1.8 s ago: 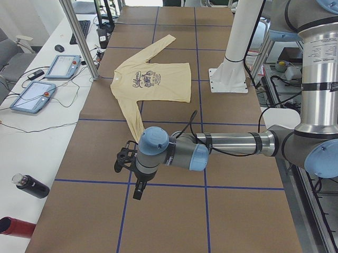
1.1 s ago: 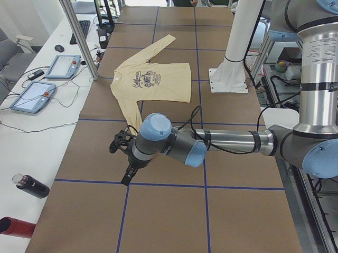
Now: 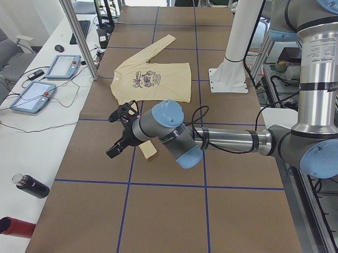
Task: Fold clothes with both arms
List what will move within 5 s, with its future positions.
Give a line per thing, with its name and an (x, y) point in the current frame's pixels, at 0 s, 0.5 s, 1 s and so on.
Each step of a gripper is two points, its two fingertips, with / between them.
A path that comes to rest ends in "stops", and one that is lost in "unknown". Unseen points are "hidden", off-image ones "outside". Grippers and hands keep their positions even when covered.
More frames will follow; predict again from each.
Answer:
robot's left gripper: (108, 153)/(123, 139) (111, 145)/(125, 131) (112, 145)/(127, 131) stops
robot's right gripper: outside (159, 8)/(158, 5) (162, 20)/(163, 17) (168, 32)/(169, 27) (170, 33)/(170, 30) (169, 35)/(169, 32) (169, 37)/(168, 34) (168, 36)/(168, 34) (168, 36)/(168, 34) (168, 34)/(168, 34) (164, 30)/(164, 30)

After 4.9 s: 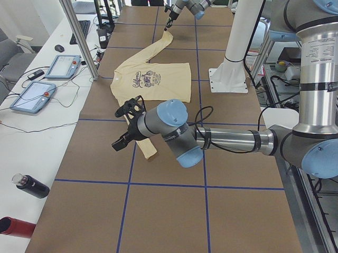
robot's left gripper: (114, 146)/(129, 132) (114, 145)/(129, 132) (114, 145)/(129, 132) (114, 146)/(129, 132) (114, 146)/(129, 132) (114, 146)/(129, 132) (114, 146)/(129, 133) (117, 144)/(131, 132) (121, 148)/(133, 136) (128, 155)/(137, 142) (135, 159)/(142, 145)
robot's right gripper: (165, 30)/(165, 30) (154, 27)/(154, 27) (139, 29)/(139, 29) (124, 46)/(124, 46) (122, 59)/(122, 59) (127, 70)/(127, 70) (127, 74)/(132, 69) (125, 63)/(131, 56) (128, 46)/(131, 38) (143, 28)/(143, 22) (154, 22)/(152, 16)

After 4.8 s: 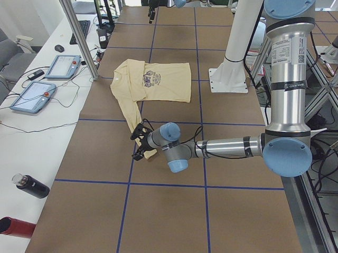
robot's left gripper: (133, 156)/(141, 143) (138, 160)/(143, 147) (141, 158)/(146, 149) (143, 158)/(147, 151) (145, 160)/(148, 153) (146, 157)/(148, 153) (149, 149)/(149, 149) (146, 131)/(146, 131) (135, 92)/(136, 92) (131, 63)/(131, 63) (131, 54)/(131, 53)
robot's right gripper: (150, 24)/(149, 17) (158, 20)/(156, 14) stops

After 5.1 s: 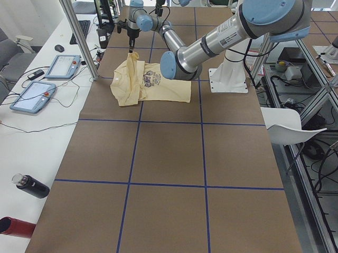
robot's left gripper: (131, 53)/(131, 53) (132, 51)/(131, 49) (138, 47)/(136, 39) (145, 58)/(147, 49) (156, 71)/(160, 61) (164, 84)/(168, 73) (180, 93)/(181, 83) (183, 100)/(183, 91) (183, 100)/(183, 94) (184, 101)/(184, 97) (188, 101)/(188, 97)
robot's right gripper: (158, 20)/(156, 14) (158, 20)/(156, 14) (157, 20)/(156, 14) (158, 23)/(156, 17) (165, 30)/(164, 26) (176, 44)/(176, 39) (181, 48)/(181, 42) stops

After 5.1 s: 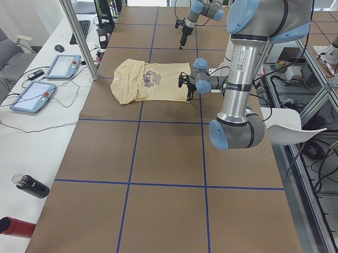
robot's right gripper: (180, 49)/(181, 44) (180, 49)/(181, 44) (180, 50)/(181, 44) (180, 50)/(181, 44) (180, 50)/(181, 44) (180, 50)/(181, 45) (180, 51)/(181, 45) (180, 52)/(181, 46) (180, 61)/(181, 54) (184, 64)/(184, 60) (184, 63)/(184, 61)

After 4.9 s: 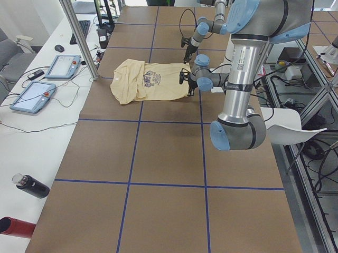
yellow long-sleeve printed shirt: (149, 82) (149, 82) (149, 82) (149, 82) (149, 82) (149, 82) (149, 82) (149, 82) (153, 80) (159, 77) (166, 74)
robot's left gripper: (189, 96)/(189, 96) (189, 96)/(189, 96) (189, 96)/(189, 96) (189, 96)/(189, 96) (189, 96)/(189, 96) (189, 96)/(189, 96) (189, 96)/(189, 96) (189, 96)/(189, 96) (189, 95)/(189, 95) (191, 88)/(191, 88) (203, 72)/(203, 72)
robot's right gripper: (184, 63)/(184, 60) (185, 63)/(185, 61) (186, 64)/(185, 61) (186, 64)/(186, 62) (186, 64)/(186, 62) (187, 64)/(186, 62) (187, 64)/(187, 62) (187, 64)/(187, 63) (187, 63)/(187, 63) (189, 53)/(189, 53) (203, 37)/(203, 37)

